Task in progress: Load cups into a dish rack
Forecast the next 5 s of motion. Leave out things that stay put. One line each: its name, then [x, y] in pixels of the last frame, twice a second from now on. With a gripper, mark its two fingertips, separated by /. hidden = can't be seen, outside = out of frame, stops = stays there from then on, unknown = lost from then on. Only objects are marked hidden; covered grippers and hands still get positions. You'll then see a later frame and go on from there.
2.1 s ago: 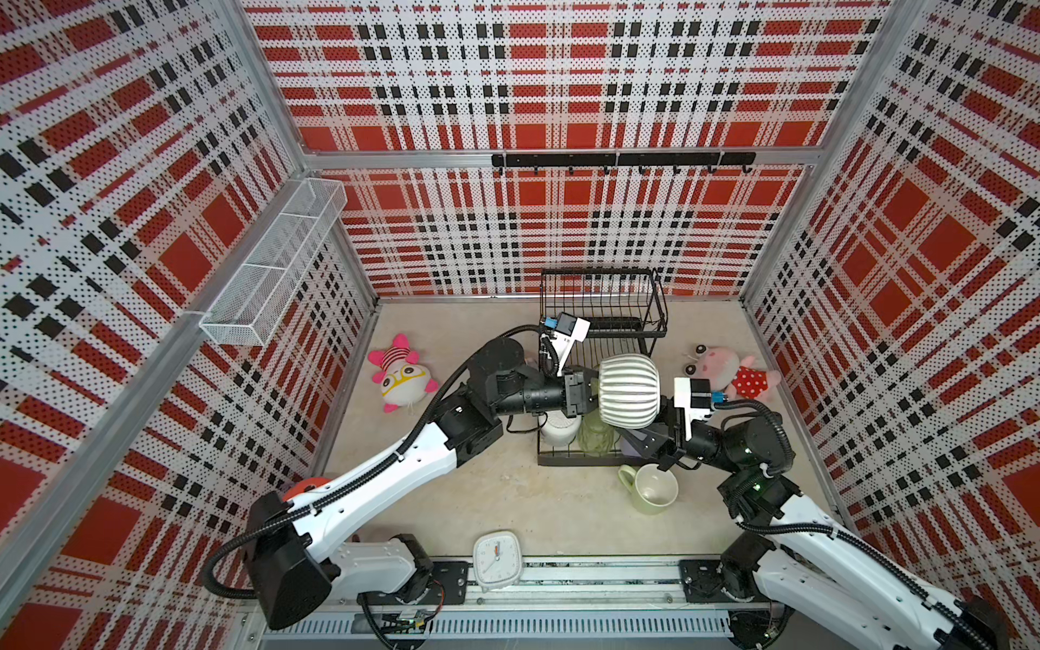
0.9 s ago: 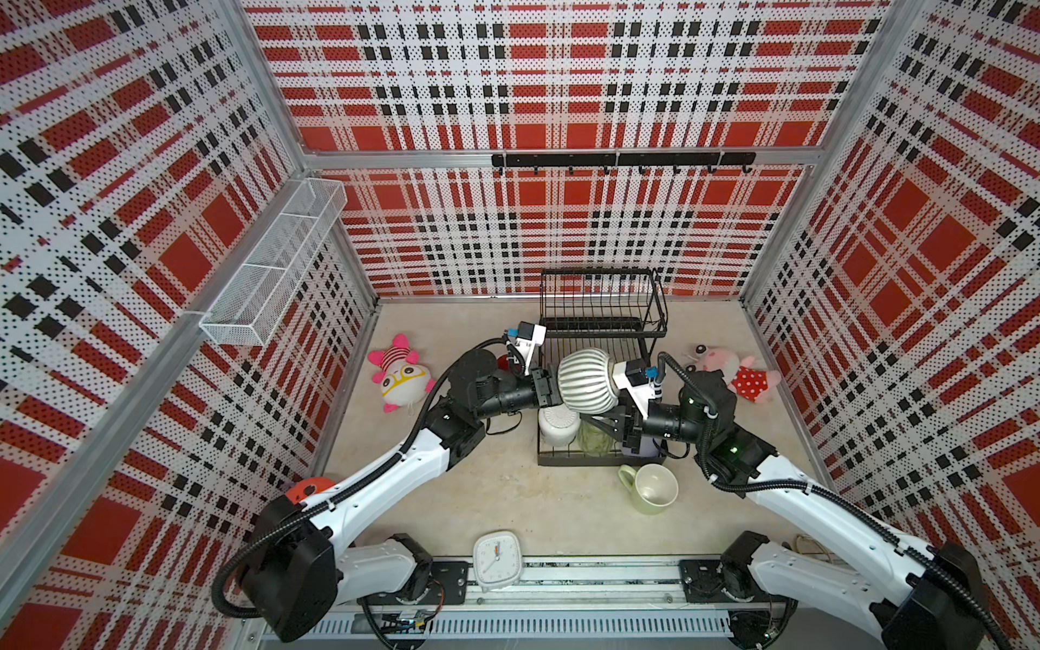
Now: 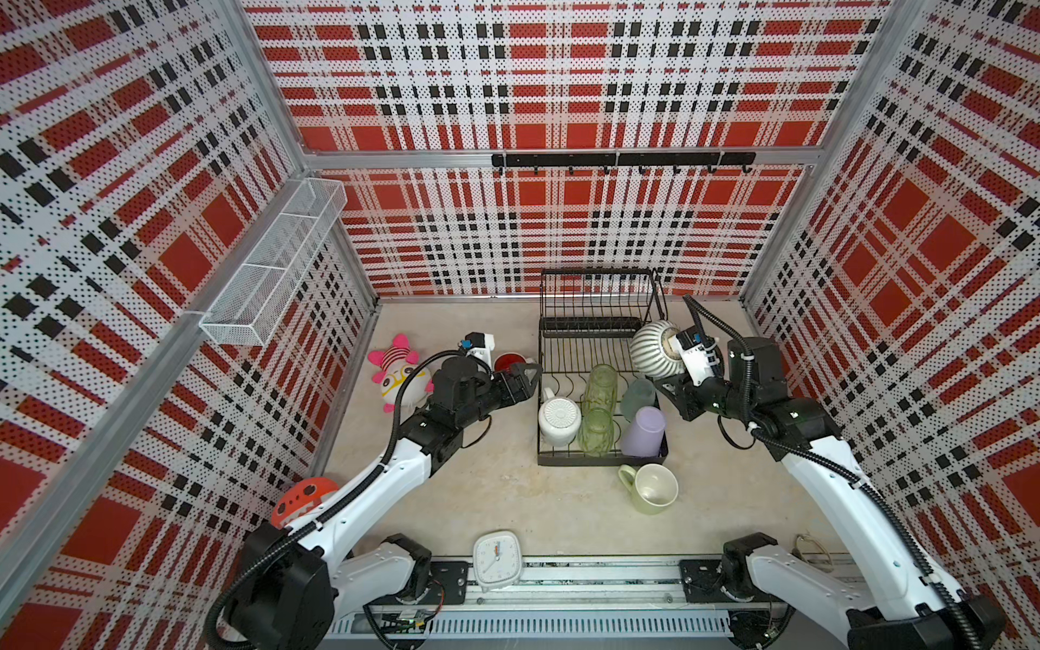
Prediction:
striped mug: [656, 349] hidden hidden hidden hidden [553, 365] [553, 364] [558, 363] stops
robot's left gripper: [515, 377]/[541, 368] [494, 379]/[520, 366] [492, 380]/[516, 366] [494, 361]/[516, 345] [503, 342]/[524, 328] [507, 345]/[527, 332] [510, 354]/[530, 340] [510, 354]/[530, 341] [515, 359]/[534, 346] [521, 363]/[539, 352] [529, 375]/[547, 365]
robot's right gripper: [655, 384]/[661, 380] [594, 400]/[601, 396] [554, 411]/[562, 410] [540, 398]/[548, 400] [540, 397]/[548, 398] [546, 394]/[553, 396] [543, 388]/[549, 392] [546, 389]/[552, 393] [548, 381]/[554, 385] stops

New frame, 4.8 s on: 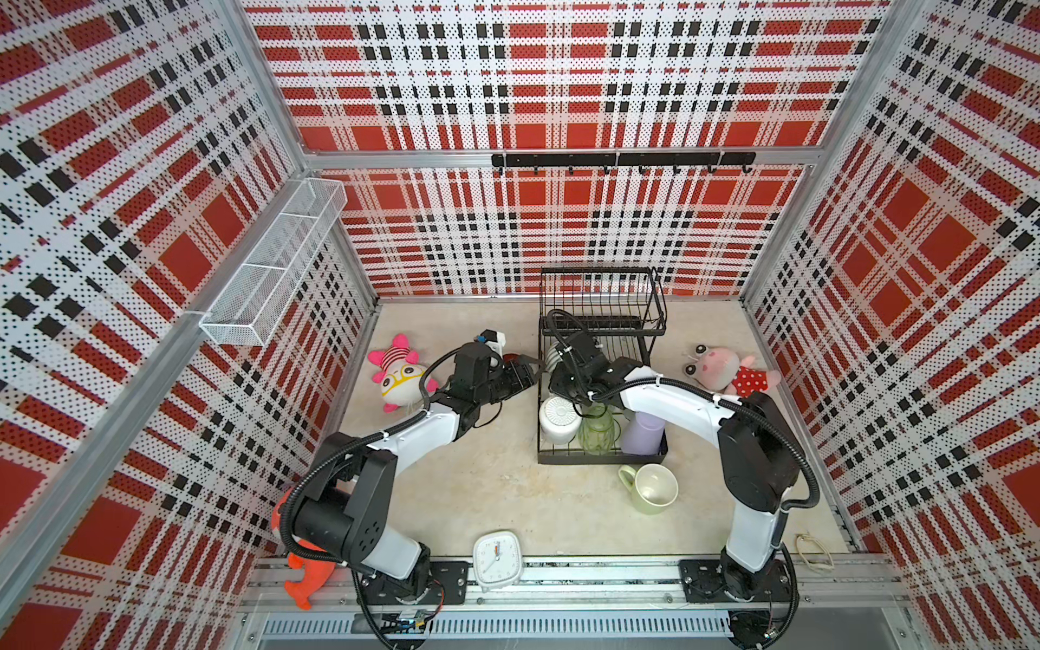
robot's left gripper: [527, 375]/[545, 365] [533, 385]/[550, 376] [542, 396]/[556, 390] [538, 402]/[551, 397] [539, 402]/[553, 398] [534, 396]/[548, 391] [527, 393]/[542, 387] [525, 379]/[540, 372] stops

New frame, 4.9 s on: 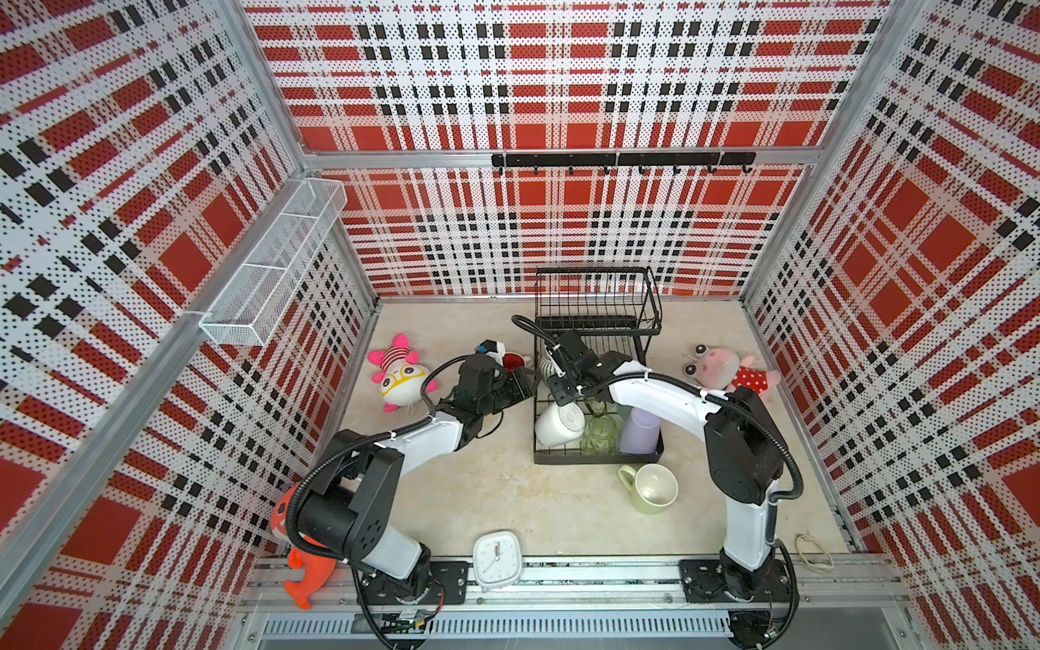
robot's left gripper: [525, 382]/[540, 375] [525, 382]/[540, 375] [523, 379]/[536, 372] [524, 380]/[535, 376] [526, 386]/[537, 382] [527, 385]/[538, 382] [524, 383]/[537, 380] [553, 379]/[559, 381] [562, 381]/[565, 382] [562, 375]/[565, 377] [568, 375]/[571, 378]
robot's right gripper: [553, 389]/[567, 383] [549, 392]/[566, 386] [548, 387]/[565, 381] [557, 388]/[561, 387] [552, 384]/[556, 383] [551, 380]/[558, 378] [548, 380]/[562, 374] [577, 385]/[602, 377] [649, 377]/[681, 377] [672, 381]/[708, 382] [681, 386]/[718, 386]

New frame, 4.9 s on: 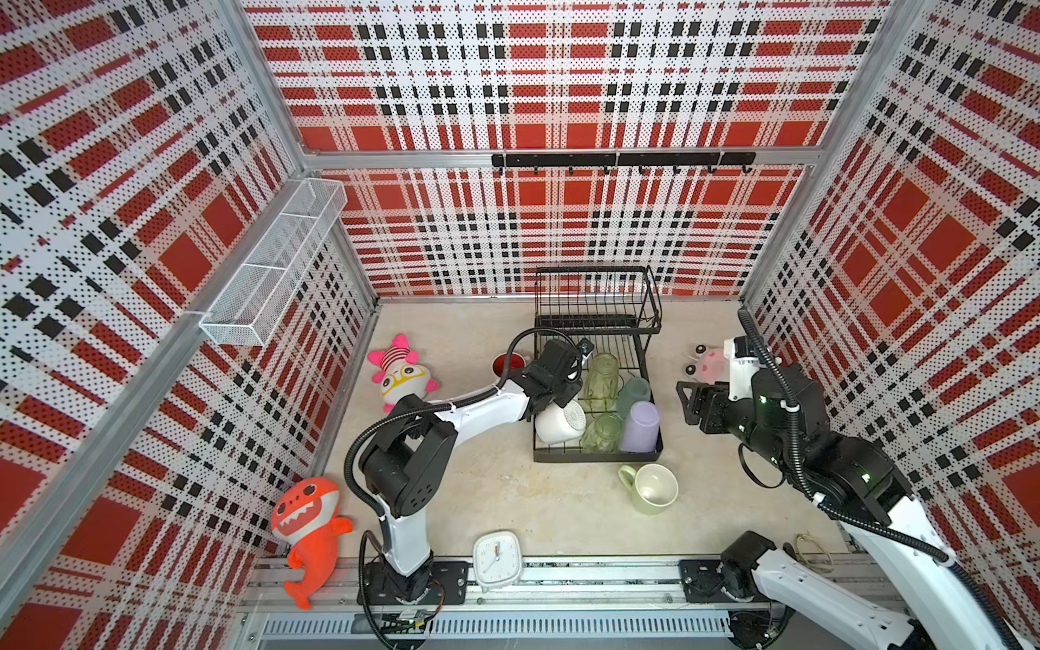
robot's left gripper: [566, 375]/[569, 378] [567, 373]/[570, 376] [554, 372]/[556, 376] [549, 356]/[551, 359] [563, 364]/[566, 368] [563, 365]/[566, 369] [558, 350]/[560, 354] [572, 351]/[575, 356] [564, 334]/[572, 341] [493, 331]/[515, 335] [477, 356]/[499, 353]
robot's right gripper: [679, 385]/[716, 385] [688, 390]/[725, 390] [699, 391]/[736, 392] [696, 392]/[733, 394] [691, 395]/[727, 396] [692, 396]/[728, 397] [689, 396]/[726, 396] [635, 398]/[669, 396] [626, 375]/[664, 372] [605, 378]/[637, 370] [597, 369]/[625, 360]

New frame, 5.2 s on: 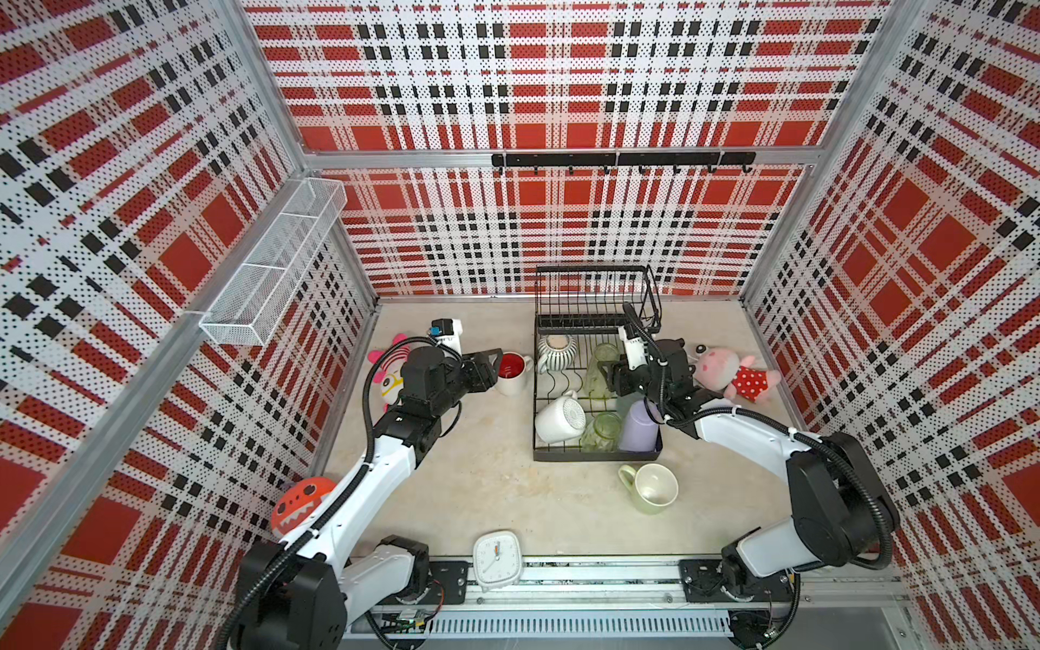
green glass tumbler: [601, 370] [603, 364] [595, 369] [594, 369] [593, 369] [594, 369] [605, 367] [619, 363] stops
robot's right gripper: [599, 365]/[620, 358] [604, 358]/[627, 351] [592, 368]/[619, 358] [593, 363]/[623, 356] [596, 354]/[619, 348] [594, 352]/[615, 346] [606, 357]/[628, 351] [620, 343]/[644, 338] [614, 336]/[637, 331] [609, 337]/[638, 329] [611, 344]/[637, 336]

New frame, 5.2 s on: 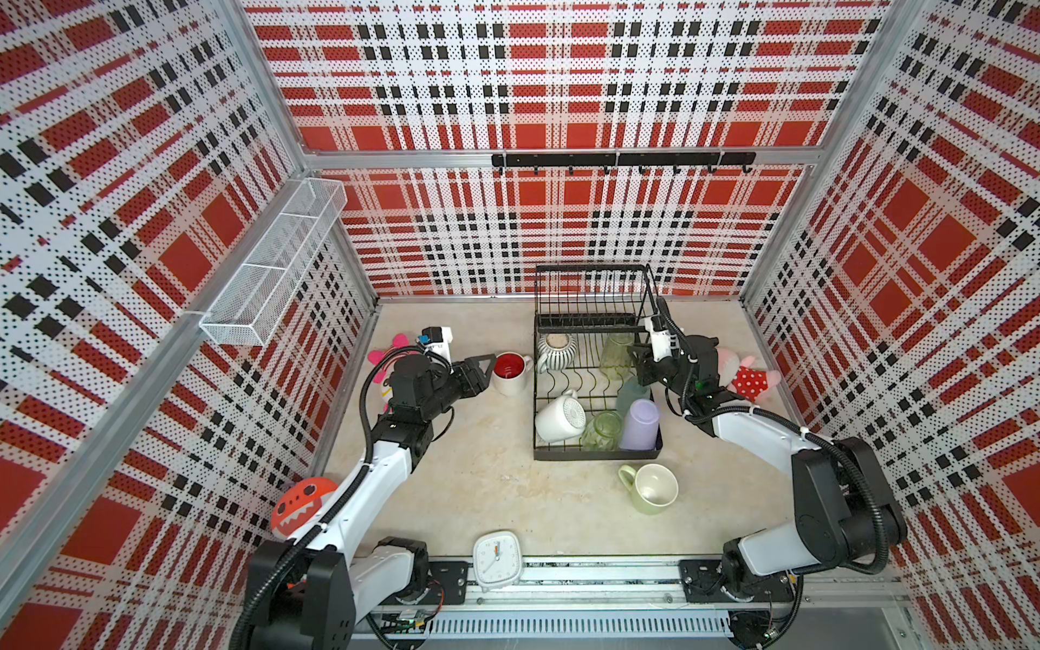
robot's left gripper: [477, 362]/[494, 357] [478, 362]/[495, 358] [480, 366]/[496, 360] [481, 372]/[497, 365] [483, 375]/[498, 368] [484, 378]/[499, 369] [487, 378]/[502, 370] [490, 377]/[505, 369] [473, 384]/[493, 373] [464, 391]/[483, 379] [464, 391]/[482, 380]
robot's right gripper: [627, 349]/[633, 347] [617, 345]/[618, 345] [627, 359]/[628, 358] [632, 339]/[633, 338] [628, 364]/[628, 362] [623, 349]/[623, 348] [623, 348]/[623, 347] [618, 378]/[618, 360] [570, 407]/[570, 361] [568, 435]/[563, 393] [569, 436]/[563, 395]

